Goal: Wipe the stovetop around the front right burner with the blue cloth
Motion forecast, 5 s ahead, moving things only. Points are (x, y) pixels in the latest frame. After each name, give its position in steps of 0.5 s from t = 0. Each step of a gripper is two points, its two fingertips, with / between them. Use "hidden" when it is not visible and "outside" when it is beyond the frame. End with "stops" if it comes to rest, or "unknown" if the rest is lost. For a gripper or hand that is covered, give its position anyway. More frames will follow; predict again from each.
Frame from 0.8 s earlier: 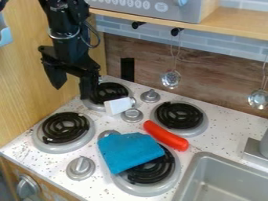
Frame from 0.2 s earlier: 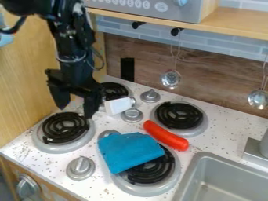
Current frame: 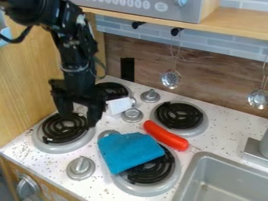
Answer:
blue cloth: (129, 151) (129, 151) (129, 151) (129, 151) (126, 150) (119, 144) (123, 131) (129, 118) (128, 120) (122, 132) (112, 150)
red toy sausage: (166, 136) (166, 136) (166, 136) (166, 136) (166, 136) (166, 136) (166, 136) (163, 134) (162, 135) (167, 135) (171, 135)
white salt shaker: (120, 105) (120, 105) (120, 105) (120, 105) (120, 105) (120, 105) (120, 104) hidden (131, 99) stops
black robot gripper: (66, 118)/(92, 127) (82, 136)/(108, 144) (97, 142)/(123, 150) (105, 147)/(128, 154) (109, 150)/(123, 156) (105, 145)/(111, 148) (109, 132)/(115, 135) (117, 118)/(122, 121) (116, 120)/(122, 123) (108, 135)/(114, 138) (95, 155)/(101, 159)

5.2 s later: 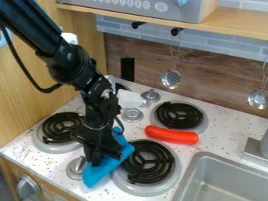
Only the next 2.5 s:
blue cloth: (107, 158) (109, 169) (123, 180) (142, 188) (162, 181) (167, 165)
black robot gripper: (89, 163)/(95, 167) (90, 174)/(97, 178) (105, 185)/(111, 190) (126, 193)/(132, 198) (150, 183)/(155, 188) (158, 165)/(163, 170)

